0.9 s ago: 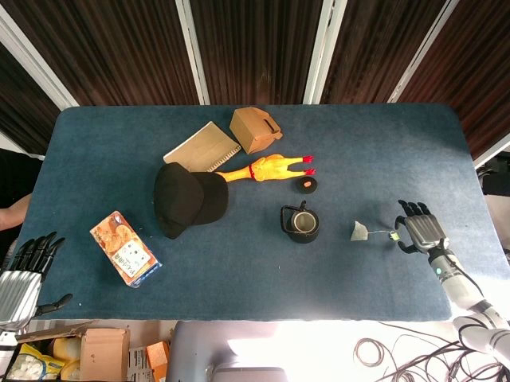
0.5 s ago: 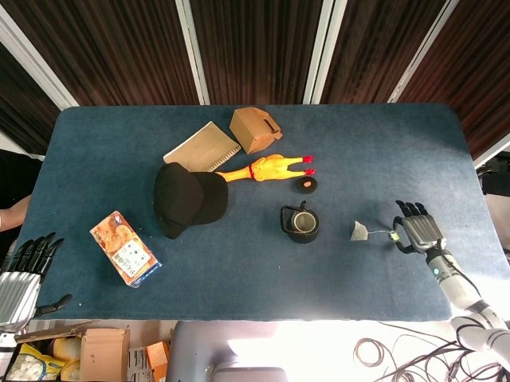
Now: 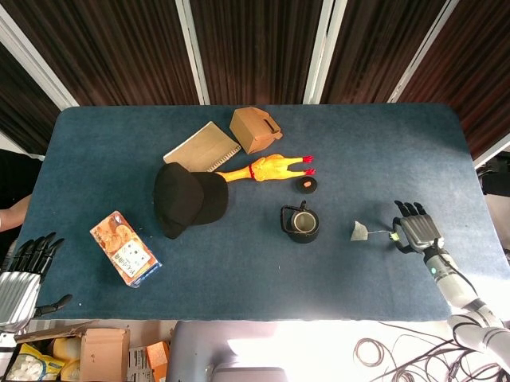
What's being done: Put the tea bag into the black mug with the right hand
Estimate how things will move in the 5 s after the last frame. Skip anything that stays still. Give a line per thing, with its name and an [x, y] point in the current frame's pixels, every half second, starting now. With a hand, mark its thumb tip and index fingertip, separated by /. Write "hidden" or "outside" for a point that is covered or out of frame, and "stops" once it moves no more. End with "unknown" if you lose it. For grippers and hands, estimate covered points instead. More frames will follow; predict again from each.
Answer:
tea bag: [362, 232] [362, 232] [362, 232] [362, 232] [360, 231] [349, 226] [337, 218] [316, 218] [308, 219] [307, 222] [308, 224]
left robot hand: [71, 296]/[63, 239] [70, 296]/[61, 239] [69, 295]/[61, 239] [69, 296]/[61, 239] [69, 296]/[61, 239] [69, 296]/[61, 239] [68, 295]/[59, 238] [66, 295]/[56, 237] stops
right robot hand: [396, 240]/[394, 231] [394, 240]/[393, 231] [394, 240]/[393, 232] [396, 239]/[396, 233] [386, 226]/[387, 220] [371, 211]/[371, 205] [350, 202]/[350, 195] [326, 200]/[325, 193] [314, 207]/[311, 199] [321, 225]/[318, 216] [339, 248]/[328, 229]

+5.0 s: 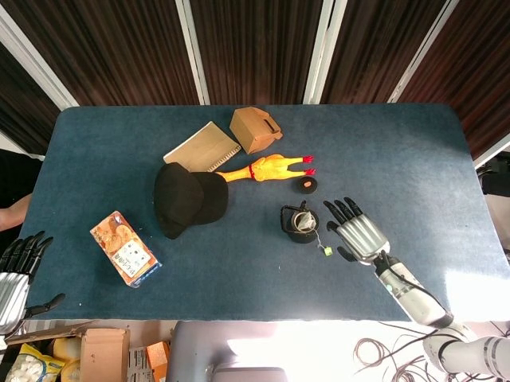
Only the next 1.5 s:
right robot hand: [339, 248]/[328, 229] [335, 235]/[324, 222] [319, 232]/[309, 219] [314, 236]/[303, 219]

